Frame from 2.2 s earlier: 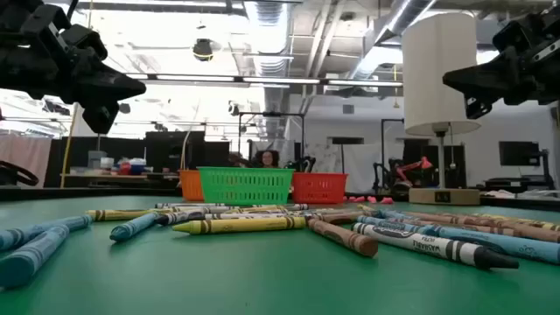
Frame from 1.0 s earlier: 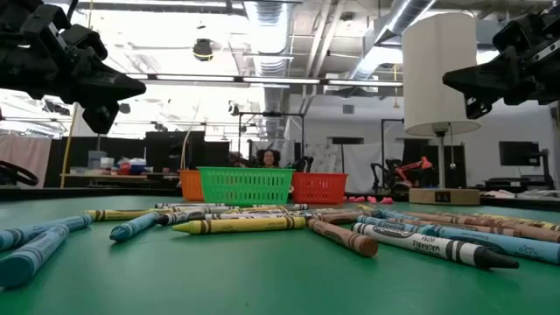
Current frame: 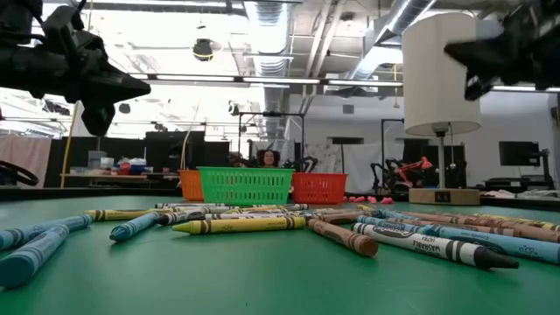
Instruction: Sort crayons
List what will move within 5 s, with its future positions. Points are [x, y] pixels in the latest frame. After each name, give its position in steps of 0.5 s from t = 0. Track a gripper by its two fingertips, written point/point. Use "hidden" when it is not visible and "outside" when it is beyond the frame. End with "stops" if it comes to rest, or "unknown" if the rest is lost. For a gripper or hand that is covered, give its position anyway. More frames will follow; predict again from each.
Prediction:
yellow crayon: [366, 208] [366, 208] [366, 208] [366, 208] [366, 208] [366, 208] [368, 208] [370, 207] [342, 151] [327, 159] hidden
robot's left gripper: [147, 90]/[147, 90] [151, 62]/[151, 59] [160, 41]/[159, 29] [175, 60]/[177, 50] [162, 85]/[167, 76] [161, 87]/[166, 79] stops
robot's right gripper: [438, 58]/[438, 58] [437, 30]/[436, 31] [430, 39]/[427, 53] [406, 117]/[408, 123] [369, 156]/[381, 163] [361, 195]/[374, 199] [366, 225]/[380, 227] [373, 223]/[374, 223] [333, 140]/[334, 140] [322, 155]/[322, 155] [316, 162]/[324, 164]

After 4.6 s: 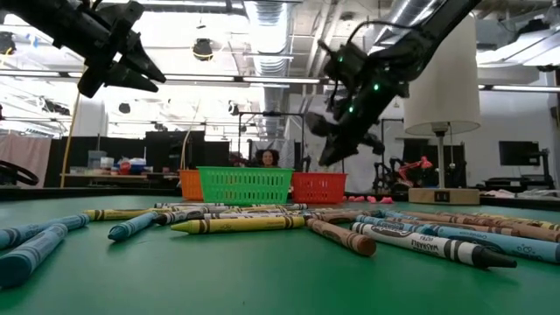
yellow crayon: [514, 220] [514, 220] [514, 220] [514, 220] [514, 220] [514, 220] [514, 220] [523, 222] [536, 222] [514, 211] [379, 153]
robot's right gripper: [322, 164]/[322, 164] [314, 154]/[323, 157] [408, 163]/[418, 166] [487, 184]/[501, 184] [484, 205]/[500, 205] [481, 205]/[497, 206] [475, 204]/[491, 205] [486, 215]/[502, 215] [505, 218]/[508, 217] [466, 204]/[466, 204] [349, 145]/[349, 145]

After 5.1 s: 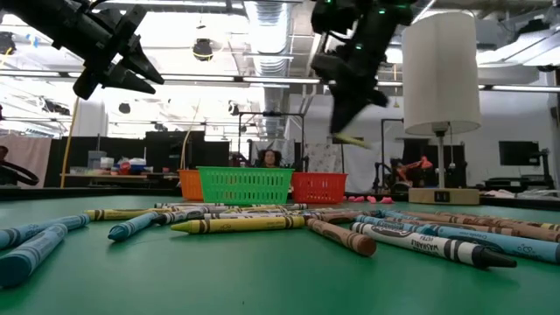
yellow crayon: [352, 141] [322, 143] hidden hidden hidden hidden hidden hidden hidden hidden hidden
black crayon with white wrapper: [278, 207] [278, 207] [278, 207] [278, 207] [278, 207] [278, 207] [278, 207] [278, 207] [279, 207] [272, 200] [240, 139]
robot's left gripper: [156, 89]/[163, 82] [156, 89]/[163, 82] [156, 89]/[163, 81] [156, 89]/[163, 82] [157, 89]/[164, 82] [157, 89]/[164, 82] [158, 94]/[165, 88] [160, 101]/[167, 95] stops
robot's right gripper: [333, 132]/[333, 132] [312, 135]/[312, 135] [312, 165]/[313, 165] [302, 137]/[307, 140] [287, 129]/[282, 133] [276, 144]/[270, 146] [274, 184]/[269, 185] [281, 205]/[275, 205] [284, 211]/[281, 211] [282, 206]/[282, 205] [243, 140]/[243, 140]

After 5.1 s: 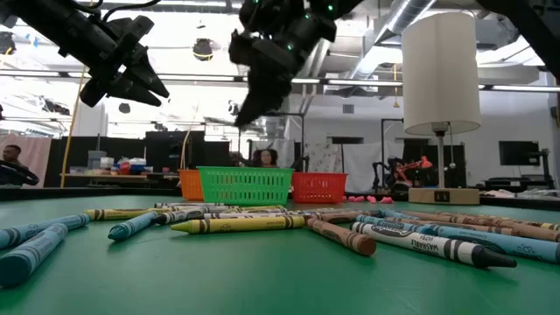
black crayon with white wrapper: [233, 124] [265, 127] [266, 128] [273, 146] [268, 147] [265, 146] hidden hidden hidden hidden hidden
black crayon with white wrapper: [190, 206] [190, 206] [190, 206] [190, 206] [190, 206] [190, 206] [190, 206] [190, 206] [190, 206] [192, 206] [203, 205]
robot's right gripper: [239, 125]/[239, 125] [268, 126]/[268, 126] [273, 124]/[273, 124] [281, 144]/[281, 144] [271, 145]/[272, 145] [269, 144]/[270, 144] [267, 144]/[269, 145] [255, 132]/[258, 134] [215, 150]/[214, 152] [197, 172]/[194, 172] [200, 206]/[198, 204]

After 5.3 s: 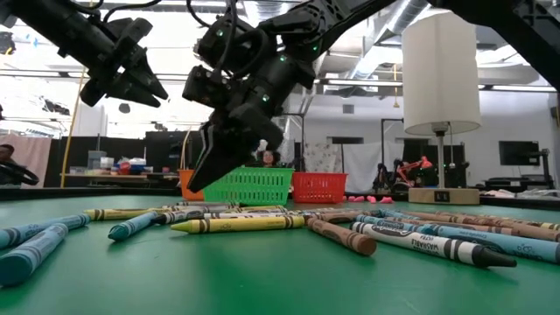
black crayon with white wrapper: [210, 205] [213, 205] [216, 205] [217, 206] [205, 171] [233, 121] [262, 139] [264, 164] hidden hidden hidden
robot's right gripper: [194, 189]/[192, 187] [204, 198]/[202, 196] [212, 203]/[210, 201] [219, 207]/[217, 206] [206, 182]/[206, 182] [227, 99]/[227, 99] [269, 137]/[270, 137] [261, 159]/[261, 159] [261, 159]/[267, 160] [301, 100]/[301, 104] [387, 143]/[386, 149]

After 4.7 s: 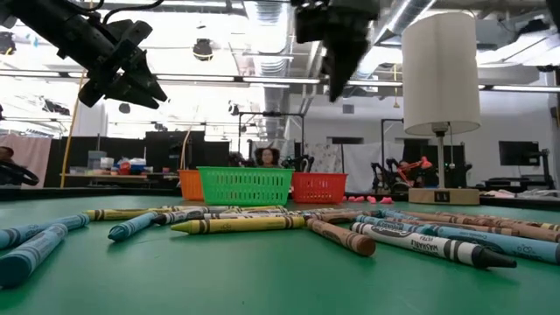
robot's right gripper: [335, 96]/[333, 101] [418, 167]/[420, 170] [487, 176]/[496, 178] [480, 175]/[490, 177] [488, 177]/[499, 179] [499, 211]/[512, 213] [477, 207]/[491, 210] [483, 210]/[497, 213] [491, 210]/[506, 213] [485, 210]/[499, 213] [480, 210]/[494, 212]

